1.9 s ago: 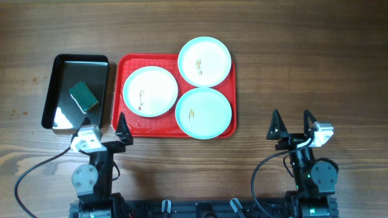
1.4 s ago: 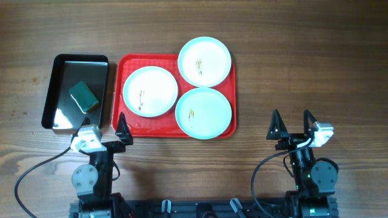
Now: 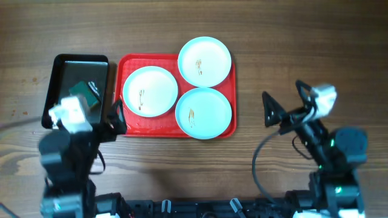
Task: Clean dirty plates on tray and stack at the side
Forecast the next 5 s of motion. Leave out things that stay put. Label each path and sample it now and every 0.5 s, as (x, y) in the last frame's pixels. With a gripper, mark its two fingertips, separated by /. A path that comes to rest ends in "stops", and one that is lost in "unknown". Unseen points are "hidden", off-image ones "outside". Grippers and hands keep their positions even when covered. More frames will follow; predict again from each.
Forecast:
green and yellow sponge: (84, 97) hidden (84, 97) (84, 97) (84, 97) (84, 98) (86, 100) (87, 102) (87, 101) (93, 95) (118, 74)
robot's left gripper: (85, 105)/(119, 100) (98, 98)/(127, 87) (81, 94)/(108, 77) (65, 98)/(92, 80) (64, 99)/(91, 80) (62, 103)/(83, 86) (77, 99)/(93, 86) (79, 101)/(95, 90) (82, 95)/(90, 91) (87, 92)/(87, 92) (119, 72)/(119, 72)
robot's right gripper: (264, 92)/(295, 81) (252, 71)/(278, 65) (185, 62)/(206, 56) (170, 79)/(184, 77) (174, 86)/(179, 85) (176, 86)/(176, 86) stops

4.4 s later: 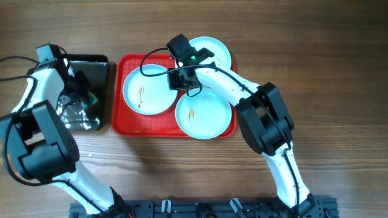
green and yellow sponge: (88, 99) (113, 78) (130, 90) (145, 93) (146, 96) (143, 101) (140, 105) (145, 93) (147, 91) (133, 102) (146, 88)
light blue plate: (150, 90) (149, 90) (149, 90) (151, 88) (150, 91) (148, 96) (146, 100) (146, 94) (146, 93) (144, 93) (146, 88)
robot's left gripper: (86, 92)/(86, 92) (106, 69)/(106, 69) (131, 85)/(131, 85) (151, 89)/(151, 89) (137, 91)/(137, 91) (148, 81)/(148, 81) (134, 98)/(134, 98) (144, 83)/(144, 83) (146, 81)/(146, 81) (130, 103)/(130, 103) (138, 76)/(138, 76)
robot's right gripper: (175, 85)/(175, 85) (174, 86)/(174, 86) (174, 86)/(174, 86) (176, 85)/(176, 85) (172, 88)/(172, 88) (172, 86)/(172, 86) (169, 87)/(169, 87) (172, 87)/(173, 87) (171, 88)/(171, 88) (168, 91)/(168, 91) (171, 88)/(172, 88)

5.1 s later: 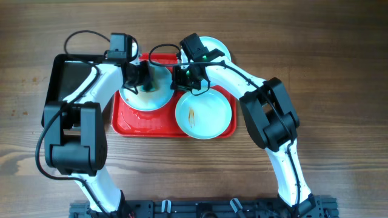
green and yellow sponge: (150, 84) (151, 85) (153, 87) (150, 86) (127, 77) (105, 69) (93, 68) (90, 70) (90, 70) (90, 70) (101, 71)
light blue plate: (147, 87) (146, 88) (146, 89) (146, 90) (146, 90) (147, 90) (150, 80) (154, 63) (155, 61) (154, 84) (240, 55)
robot's left gripper: (149, 76)/(149, 76) (147, 97)/(147, 97) (130, 71)/(130, 71) (155, 86)/(155, 86) (153, 94)/(153, 94) (124, 66)/(124, 66) (87, 67)/(87, 67) (85, 67)/(85, 67) (84, 68)/(85, 68) (84, 68)/(85, 68) (93, 69)/(93, 69)
robot's right gripper: (172, 88)/(172, 88) (170, 89)/(170, 89) (170, 89)/(170, 89) (171, 88)/(171, 89) (171, 89)/(171, 89) (171, 89)/(171, 89) (178, 71)/(178, 71) (179, 62)/(179, 61) (172, 52)/(173, 52) (172, 74)/(173, 74) (270, 48)/(271, 48)

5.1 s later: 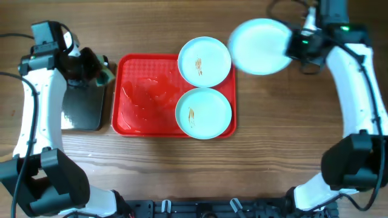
green and yellow sponge: (104, 71) (106, 70) (106, 70) (106, 70) (106, 71) (107, 71) (107, 71) (107, 71) (106, 70) (114, 74) (128, 80)
light blue plate: (261, 47) (276, 79) (276, 81) stops
pale green plate: (203, 113) (203, 113) (203, 113) (203, 113) (191, 115) (176, 116) (158, 103) (151, 104) (144, 105) (145, 100) (153, 91)
robot's left gripper: (98, 68)/(98, 68) (102, 67)/(103, 67) (102, 67)/(102, 67) (102, 67)/(102, 67) (103, 67)/(103, 67) (103, 68)/(103, 68) (103, 68)/(103, 68) (103, 68)/(103, 68) (102, 67)/(102, 67) (103, 67)/(103, 67) (124, 78)/(124, 78)
robot's right gripper: (291, 52)/(291, 52) (301, 89)/(302, 89) (279, 67)/(292, 73) (229, 104)/(238, 105) (230, 115)/(231, 115) (201, 102)/(201, 102) (182, 102)/(190, 103) (172, 106)/(178, 106) (171, 95)/(178, 94) (167, 101)/(168, 101) (182, 90)/(182, 90)

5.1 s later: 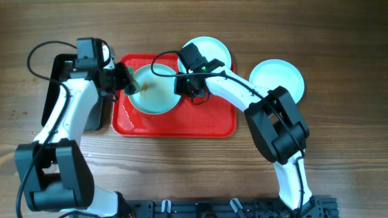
green and yellow sponge: (130, 81) (138, 84) (140, 89) (147, 95) (156, 100) (142, 94) (140, 91) (145, 95) (149, 88) (156, 92) (134, 86)
pale green plate: (155, 89) (154, 91) (154, 94) (154, 96) (153, 94) (147, 91) (149, 90) (154, 92) (153, 89) (150, 92) (146, 93)
robot's left gripper: (127, 79)/(127, 79) (138, 77)/(138, 77) (138, 74)/(138, 74) (149, 93)/(149, 93) (158, 101)/(158, 101) (121, 88)/(121, 88) (137, 86)/(137, 86) (143, 92)/(143, 92) (144, 88)/(144, 88) (159, 88)/(159, 88) (130, 83)/(130, 83)
robot's right gripper: (180, 91)/(180, 91) (179, 92)/(179, 92) (179, 92)/(179, 92) (179, 92)/(179, 92) (179, 92)/(179, 92) (172, 92)/(172, 92) (176, 90)/(176, 90) (176, 88)/(178, 89) (178, 88)/(178, 88) (174, 93)/(174, 93) (171, 95)/(171, 95)

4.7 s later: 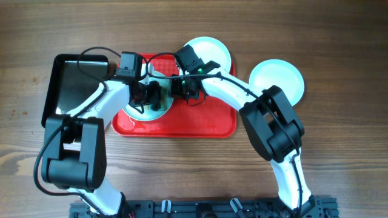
green and yellow sponge: (159, 100) (116, 77) (90, 96) (93, 98) (116, 96) (141, 97) (153, 97) (147, 97) (154, 105) (131, 92) (112, 85)
pale green plate: (148, 96) (145, 91) (145, 91) (145, 91) (145, 93) (145, 93) (145, 93) (143, 99) (145, 101) (148, 90) (156, 85)
robot's left gripper: (157, 97)/(157, 97) (110, 72)/(110, 72) (87, 90)/(87, 90) (92, 91)/(92, 91) (115, 67)/(115, 67) (136, 92)/(136, 92) (159, 83)/(159, 83) (137, 93)/(137, 93) (158, 98)/(158, 98) (123, 97)/(123, 97) (112, 73)/(112, 73)

